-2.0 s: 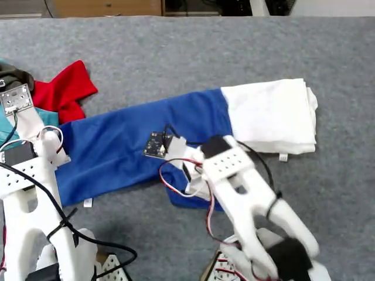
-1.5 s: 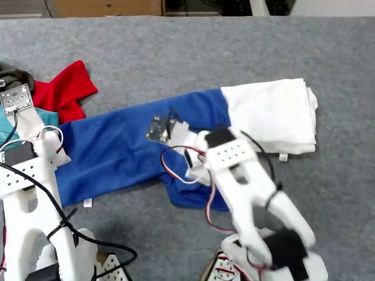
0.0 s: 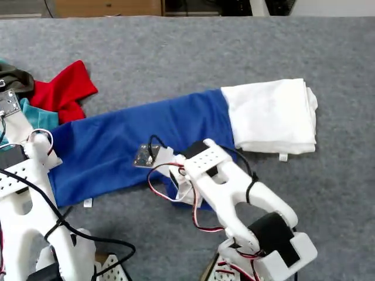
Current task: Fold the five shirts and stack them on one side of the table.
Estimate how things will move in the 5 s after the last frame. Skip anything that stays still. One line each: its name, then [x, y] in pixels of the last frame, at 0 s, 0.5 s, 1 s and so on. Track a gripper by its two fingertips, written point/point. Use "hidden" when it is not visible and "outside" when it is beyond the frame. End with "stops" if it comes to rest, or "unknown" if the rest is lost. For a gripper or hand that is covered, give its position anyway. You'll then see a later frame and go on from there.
blue shirt: [147, 148] [147, 148] [147, 148] [147, 148] [145, 147] [141, 146] [139, 145] [136, 145] [135, 145] stops
left gripper: [53, 153]/[47, 156] [53, 153]/[47, 156] [53, 153]/[47, 156] [53, 153]/[47, 156] [53, 153]/[47, 156] [53, 153]/[47, 156] [53, 153]/[47, 156] [53, 153]/[47, 156] [50, 148]/[42, 155] [48, 149]/[38, 161] [46, 150]/[36, 165]
right gripper: [179, 185]/[185, 196] [185, 179]/[190, 190] [190, 186]/[194, 194] [195, 192]/[198, 198] [196, 176]/[199, 181] [196, 154]/[199, 160] [194, 134]/[197, 139] [190, 115]/[192, 121] [188, 115]/[195, 124] [199, 118]/[205, 125] [199, 118]/[206, 125]

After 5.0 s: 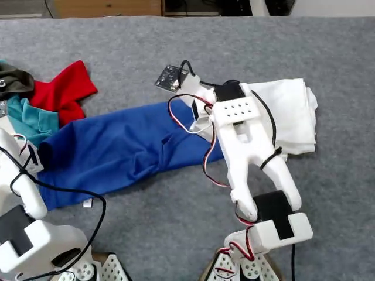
blue shirt: [132, 146] [132, 146] [132, 146] [132, 146] [132, 146] [142, 141] [169, 136] [178, 133] stops
left gripper: [46, 150]/[36, 165] [51, 168]/[38, 179] [45, 169]/[35, 180] [45, 154]/[34, 168] [48, 153]/[43, 159] [70, 134]/[65, 137] [147, 124]/[141, 125] [198, 121]/[193, 119] [205, 105]/[195, 103] [127, 90]/[116, 94] [25, 91]/[16, 102]
right gripper: [199, 118]/[206, 125] [199, 118]/[206, 125] [199, 118]/[206, 125] [199, 118]/[206, 125] [203, 118]/[209, 124] [225, 114]/[233, 117] [274, 113]/[282, 113] [287, 113]/[295, 112] [279, 114]/[287, 114] [242, 111]/[250, 115] [202, 104]/[210, 113]

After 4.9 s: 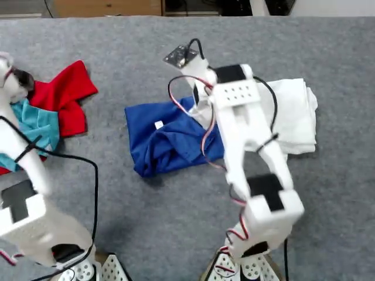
left gripper: [27, 84]/[18, 95] [16, 120]/[10, 126] [21, 127]/[15, 132] stops
right gripper: [201, 107]/[209, 115] [207, 96]/[214, 104] [206, 93]/[213, 102] [205, 97]/[211, 105] [204, 101]/[209, 107] [203, 105]/[207, 109] [210, 101]/[214, 105] [216, 97]/[220, 101] [214, 98]/[221, 105] [205, 111]/[212, 119] [194, 146]/[201, 153]

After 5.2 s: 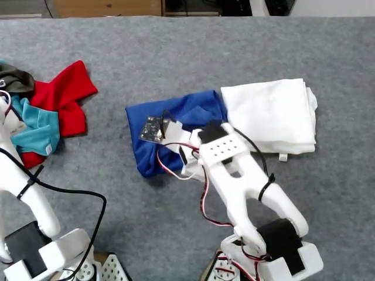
blue shirt: [178, 132] [178, 132] [180, 132] [181, 133] [182, 134] [182, 134] [182, 134] [182, 134] [182, 134] [182, 135] [186, 140]
right gripper: [190, 160]/[196, 167] [206, 152]/[211, 156] [228, 142]/[233, 145] [227, 124]/[233, 129] [227, 107]/[234, 114] [209, 105]/[216, 111] [192, 104]/[197, 109] [214, 125]/[219, 129] [225, 137]/[230, 141] [200, 124]/[205, 128] [214, 151]/[219, 155]

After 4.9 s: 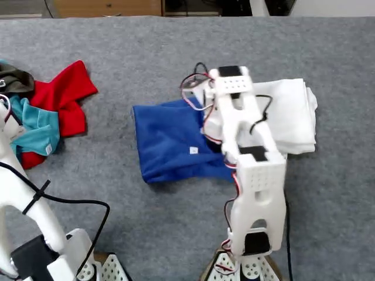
left gripper: [21, 132]/[15, 138] [21, 132]/[15, 138] [63, 125]/[57, 129] [106, 117]/[99, 120] [148, 110]/[141, 111] [148, 116]/[141, 117] [134, 109]/[124, 110] [138, 114]/[129, 115] [142, 117]/[133, 118] [139, 118]/[133, 120] [137, 116]/[131, 119]
right gripper: [212, 146]/[217, 149] [221, 174]/[227, 177] [220, 153]/[225, 157] [219, 133]/[224, 136] [218, 112]/[223, 115] [219, 105]/[223, 108] [216, 91]/[221, 95] [221, 84]/[227, 91] [222, 83]/[228, 90] [209, 100]/[216, 107] [212, 104]/[220, 110]

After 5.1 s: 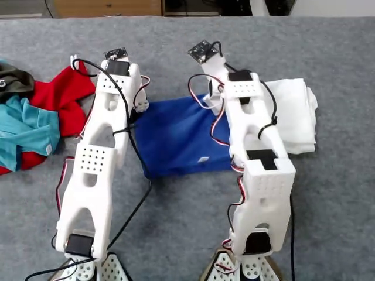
left gripper: [137, 116]/[131, 118] [133, 112]/[127, 115] [129, 108]/[122, 111] [123, 123]/[117, 126] [118, 139]/[112, 141] [117, 138]/[110, 141] [117, 136]/[111, 138] [119, 135]/[112, 137] [120, 134]/[112, 136] [129, 129]/[118, 132] [138, 121]/[125, 126]
right gripper: [214, 104]/[221, 109] [226, 127]/[234, 131] [239, 150]/[247, 153] [230, 154]/[239, 155] [217, 152]/[228, 152] [211, 146]/[225, 146] [210, 143]/[224, 143] [212, 138]/[223, 139] [215, 134]/[222, 134] [215, 133]/[221, 134] [213, 137]/[220, 138]

